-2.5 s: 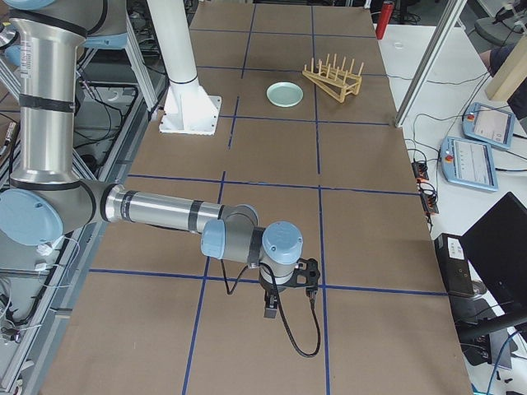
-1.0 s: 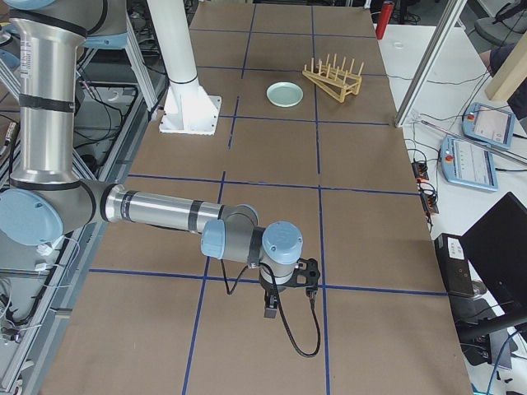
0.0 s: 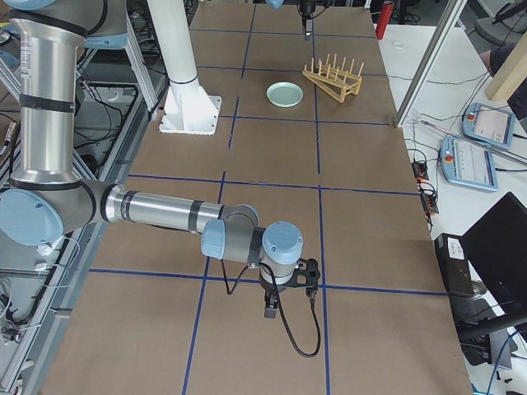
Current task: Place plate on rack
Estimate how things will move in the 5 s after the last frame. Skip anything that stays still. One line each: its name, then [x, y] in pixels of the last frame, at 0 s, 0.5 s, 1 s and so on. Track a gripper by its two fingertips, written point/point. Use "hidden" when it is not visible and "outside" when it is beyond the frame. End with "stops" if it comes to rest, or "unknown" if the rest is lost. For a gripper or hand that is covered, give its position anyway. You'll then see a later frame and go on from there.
pale green plate: [285, 95] [285, 95] [285, 95] [286, 95] [286, 95] [299, 82] [319, 61] [338, 41] [346, 43] [352, 49] [352, 54]
robot's left gripper: [303, 38]/[305, 44] [293, 78]/[297, 87] [287, 100]/[291, 111] [284, 106]/[286, 115] [285, 109]/[285, 111] [300, 92]/[300, 92] [314, 63]/[314, 63] [341, 29]/[342, 28] [358, 28]/[358, 28] [358, 37]/[359, 37] [354, 44]/[354, 44]

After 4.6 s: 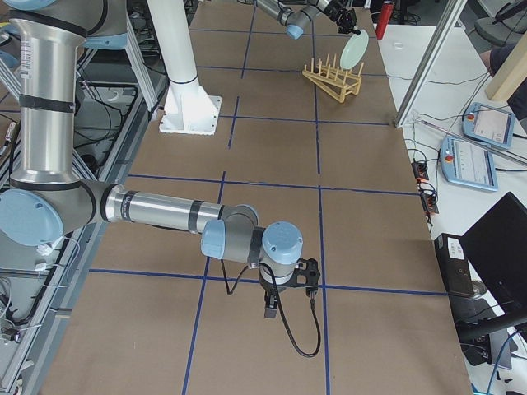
pale green plate: [354, 50] [351, 55] [350, 61] [350, 65] stops
robot's left gripper: [357, 39]/[358, 39] [353, 46]/[354, 46] [352, 51]/[352, 50] [352, 52]/[354, 50] [344, 45]/[352, 38] [333, 23]/[335, 25] [326, 3]/[324, 11] outside/[324, 0] outside/[315, 6] outside/[306, 6] outside

